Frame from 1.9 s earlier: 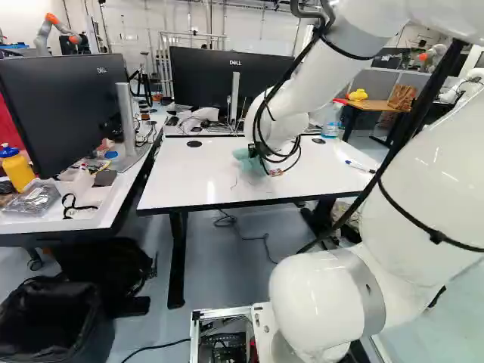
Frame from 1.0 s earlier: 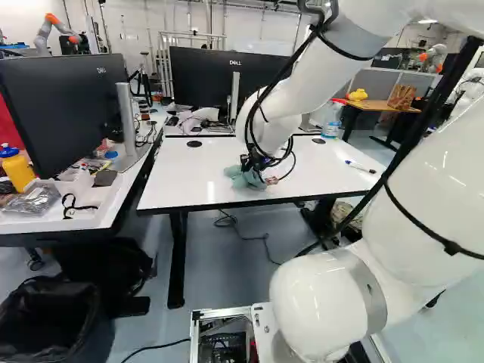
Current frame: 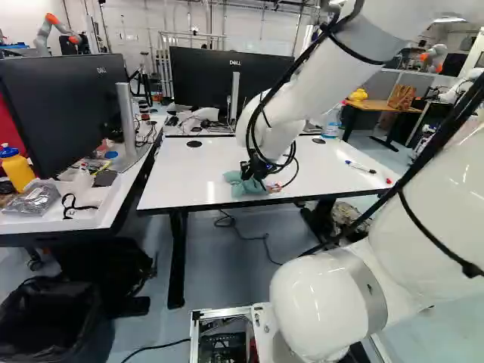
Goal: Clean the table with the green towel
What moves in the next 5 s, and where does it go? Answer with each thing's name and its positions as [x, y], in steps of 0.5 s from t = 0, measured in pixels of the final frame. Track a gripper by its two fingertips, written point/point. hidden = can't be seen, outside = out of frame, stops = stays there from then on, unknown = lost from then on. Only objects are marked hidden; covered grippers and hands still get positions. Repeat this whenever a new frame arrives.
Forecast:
green towel: [245, 183] [253, 186] [260, 186] [266, 181] [263, 177] [255, 173] [246, 170] [236, 174] [229, 179] [226, 185] [231, 186]
robot's right gripper: [245, 185]/[251, 185] [251, 191]/[257, 191] [263, 189]/[269, 190] [268, 183]/[274, 184] [264, 176]/[270, 177] [255, 171]/[260, 171] [243, 169]/[248, 169] [233, 172]/[239, 172] [226, 178]/[232, 178] [222, 186]/[228, 185] [231, 188]/[237, 187]

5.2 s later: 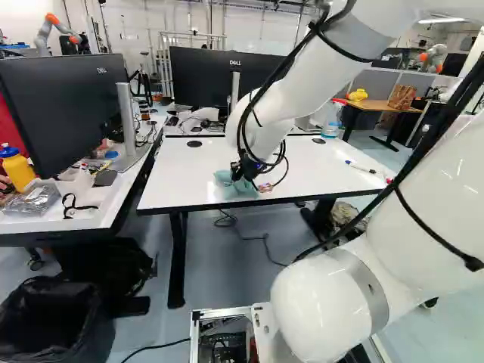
green towel: [236, 184] [238, 177] [234, 172] [225, 176] [223, 180] [225, 184] [233, 182] [245, 176] [257, 171] [268, 172] [274, 172]
robot's right gripper: [235, 185]/[241, 185] [237, 178]/[243, 178] [233, 172]/[238, 172] [222, 176]/[228, 175] [219, 183]/[225, 182] [224, 187]/[231, 186] [231, 178]/[237, 178] [244, 171]/[250, 171] [256, 170]/[262, 170] [269, 170]/[275, 171] [274, 170]/[280, 171]

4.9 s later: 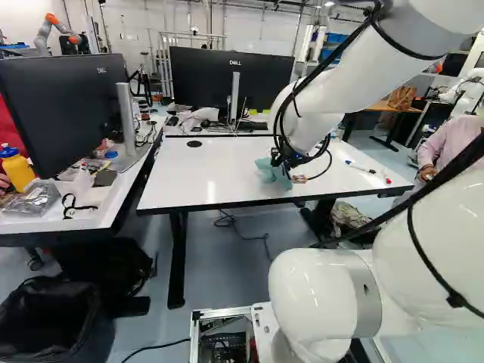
green towel: [274, 172] [274, 172] [273, 162] [271, 151] [268, 144] [264, 139] [262, 135] [259, 131] [257, 126] [256, 124] [256, 144]
robot's right gripper: [274, 170]/[280, 171] [274, 170]/[280, 171] [273, 162]/[279, 163] [271, 148]/[276, 149] [268, 142]/[273, 143] [265, 138]/[270, 139] [262, 133]/[267, 134] [260, 130]/[265, 130] [258, 126]/[262, 127] [256, 124]/[261, 125] [249, 122]/[269, 125]

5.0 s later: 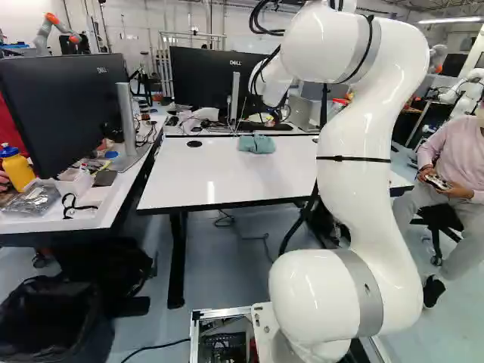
robot's right gripper: [249, 122]/[269, 125] [247, 122]/[272, 125] [247, 125]/[272, 128] [245, 128]/[271, 132] [241, 133]/[269, 136] [235, 137]/[265, 139] [229, 142]/[260, 144] [227, 144]/[258, 145] [228, 145]/[259, 146] [231, 148]/[262, 149] [236, 152]/[267, 153]

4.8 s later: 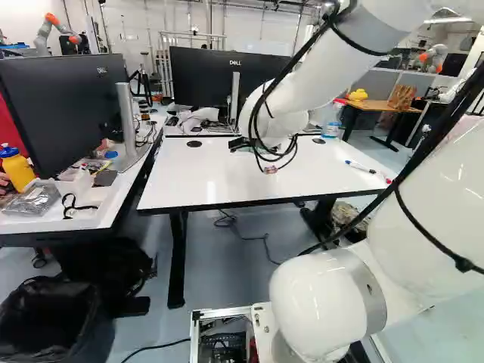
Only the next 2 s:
robot's right gripper: [234, 151]/[265, 151] [239, 156]/[270, 156] [244, 160]/[275, 160] [247, 164]/[279, 163] [248, 166]/[281, 165]

